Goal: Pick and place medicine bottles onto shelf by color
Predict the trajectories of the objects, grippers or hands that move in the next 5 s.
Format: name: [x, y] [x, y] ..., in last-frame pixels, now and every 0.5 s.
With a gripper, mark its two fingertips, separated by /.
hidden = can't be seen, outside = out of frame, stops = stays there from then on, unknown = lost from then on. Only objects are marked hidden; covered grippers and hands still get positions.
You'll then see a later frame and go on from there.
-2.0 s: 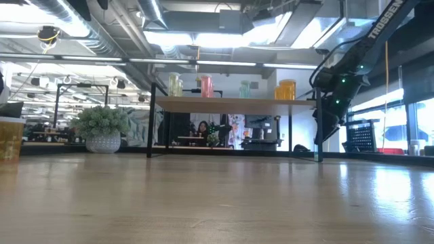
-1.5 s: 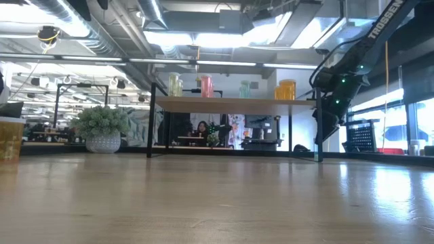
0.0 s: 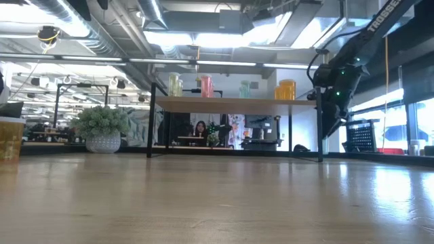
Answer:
translucent green medicine bottle: [324, 144] [322, 120] [312, 93] [295, 63] [275, 45] [250, 52] [245, 73] [247, 78] [246, 80] [245, 81] [244, 84]
robot's left gripper: [91, 20]/[105, 9] [91, 20]/[105, 9] [92, 20]/[105, 9] [100, 20]/[114, 8] [126, 15]/[137, 2] stops
robot's right gripper: [321, 138]/[323, 139] [318, 119]/[320, 119] [317, 91]/[320, 92] [301, 58]/[303, 60] [278, 33]/[278, 36] [249, 42]/[247, 45] [243, 67]/[242, 70] [246, 72]/[245, 74] [246, 74]/[245, 76] [244, 75]/[243, 77] [247, 83]/[246, 85]

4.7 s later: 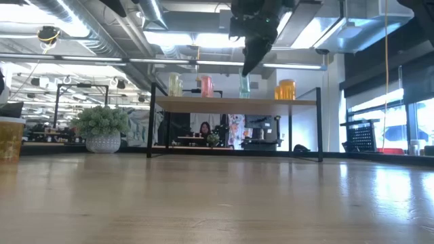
robot's left gripper: [127, 16]/[137, 3] [127, 16]/[137, 3] [127, 16]/[137, 3] [127, 16]/[137, 3] [127, 16]/[137, 3] [126, 15]/[136, 2] [119, 17]/[130, 3] [87, 22]/[102, 12] [40, 25]/[61, 20] [18, 42]/[36, 41] [22, 44]/[34, 40]
robot's right gripper: [244, 75]/[243, 77] [244, 84]/[243, 86] [245, 84]/[244, 86] [247, 87]/[246, 88] [248, 87]/[247, 89] [251, 79]/[249, 80] [261, 72]/[260, 75] [268, 35]/[268, 40] [271, 16]/[269, 24] outside/[279, 5] outside/[280, 9]

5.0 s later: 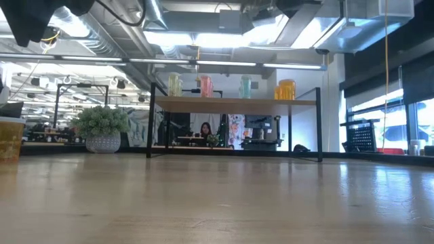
large amber medicine bottle: [6, 140] [6, 140] [6, 140] [6, 140] [6, 140] [6, 140] [6, 140] [6, 140] [6, 140] [14, 130] [36, 108]
robot's left gripper: [22, 44]/[34, 40] [22, 44]/[34, 39] [17, 45]/[25, 40] [17, 57]/[22, 52] [3, 88]/[2, 88] [5, 110]/[2, 114] [14, 121]/[9, 127] [12, 122]/[8, 128] [6, 127]/[3, 133] [7, 128]/[6, 130] [34, 107]/[34, 103]

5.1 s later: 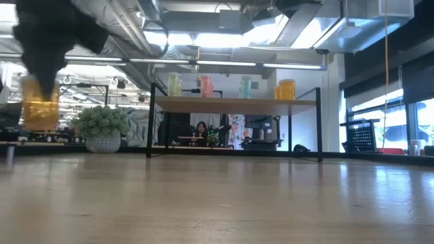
large amber medicine bottle: [41, 103] [114, 58] [170, 34] [185, 30] [199, 26] [205, 23] [215, 5] [213, 3] [217, 2] stops
robot's left gripper: [46, 98]/[47, 92] [116, 58]/[119, 46] [170, 36]/[173, 21] [194, 27]/[199, 11] [202, 26]/[208, 10] [202, 27]/[208, 12] [209, 9]/outside [210, 5]/outside [213, 3]/outside stops
robot's right gripper: outside/[279, 9] outside/[278, 9] outside/[273, 7] outside outside outside/[261, 5] outside/[247, 17] outside/[225, 13] outside/[216, 12] [218, 1]/[212, 19] [217, 0]/[212, 16]

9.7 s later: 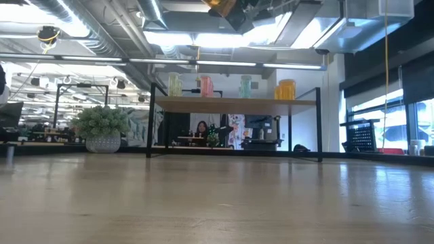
robot's right gripper: outside/[210, 15] outside/[210, 15] outside/[210, 15] outside/[212, 16] outside/[211, 14] outside/[210, 14] outside/[209, 14] outside/[209, 14] outside/[210, 14] [215, 0]/[210, 16] [221, 8]/[217, 23]

